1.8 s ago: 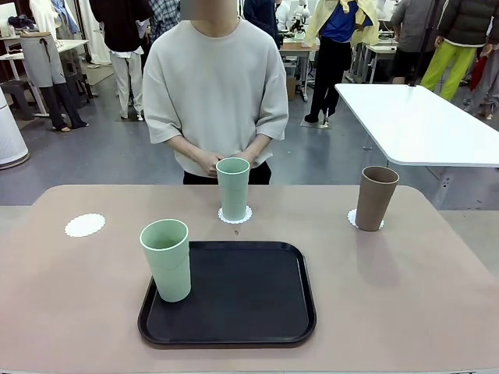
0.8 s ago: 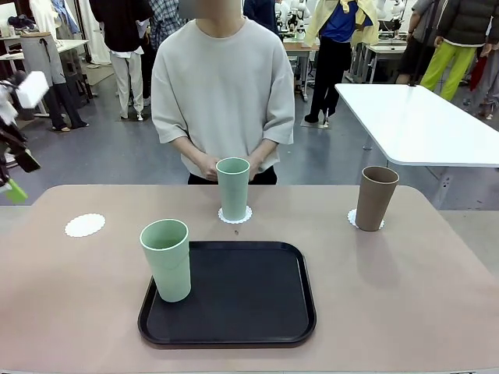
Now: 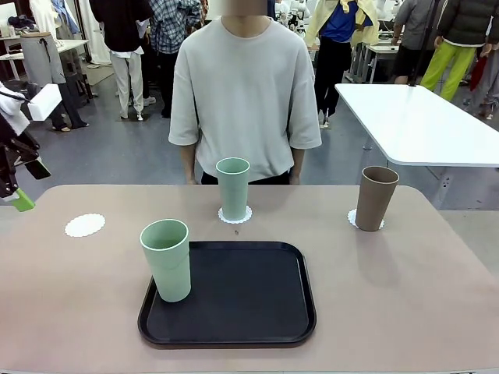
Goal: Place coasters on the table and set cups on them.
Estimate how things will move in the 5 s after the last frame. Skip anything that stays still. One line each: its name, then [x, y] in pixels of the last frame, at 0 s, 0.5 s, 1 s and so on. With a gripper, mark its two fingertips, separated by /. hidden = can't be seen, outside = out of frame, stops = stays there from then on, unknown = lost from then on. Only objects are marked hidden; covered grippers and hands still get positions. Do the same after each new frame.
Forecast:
robot's left gripper: [30, 209]/[47, 180] [62, 227]/[83, 195] [91, 243]/[111, 214] [84, 249]/[108, 221] [89, 249]/[110, 221] [110, 252]/[128, 221] [121, 273]/[140, 243] [133, 280]/[151, 249] [136, 285]/[155, 254] [142, 286]/[160, 255] [151, 284]/[169, 253]

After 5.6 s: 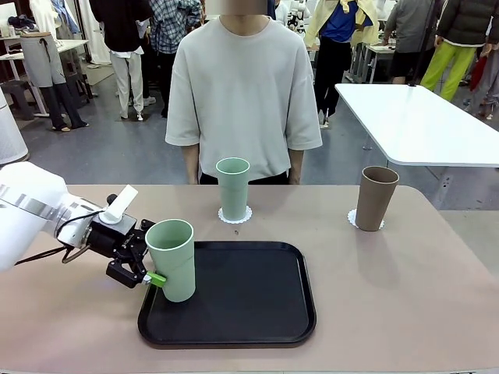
light green cup: [172, 259] [173, 257] [173, 255] [166, 232] [146, 176] [143, 171] [134, 156] [102, 146] [77, 143] [74, 145] [68, 157]
robot's left gripper: [166, 283]/[182, 252] [174, 285]/[189, 256] [189, 274]/[193, 266] [175, 267]/[190, 244] [153, 202]/[171, 182] [149, 194]/[168, 175] [144, 169]/[157, 154] [112, 164]/[124, 148] [82, 161]/[96, 144] [84, 162]/[97, 145] [72, 177]/[86, 160]

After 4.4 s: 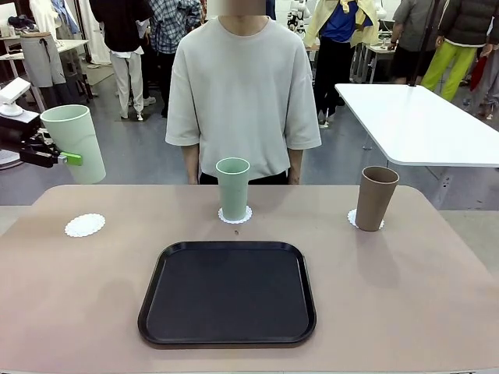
light green cup: [76, 143] [68, 153] [66, 173] [68, 183] [70, 194] [71, 200] stops
robot's left gripper: [83, 161]/[97, 145] [74, 172]/[88, 155] [72, 192]/[87, 174] [72, 206]/[86, 188] [75, 213]/[89, 197] [75, 216]/[90, 199] [76, 217]/[91, 200] [75, 219]/[90, 200] [73, 218]/[89, 199] [66, 223]/[85, 203] [34, 217]/[55, 195]

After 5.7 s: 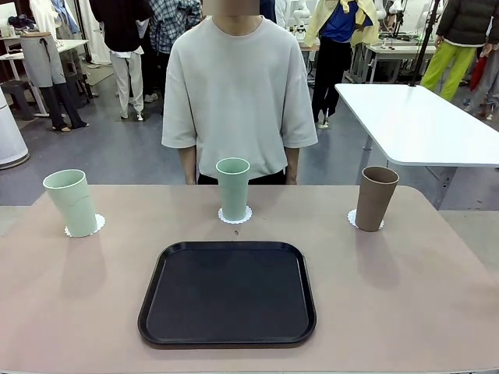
robot's left gripper: outside outside/[1, 145] outside/[3, 172] outside/[1, 168] outside/[2, 168] outside/[2, 168] outside outside outside outside outside

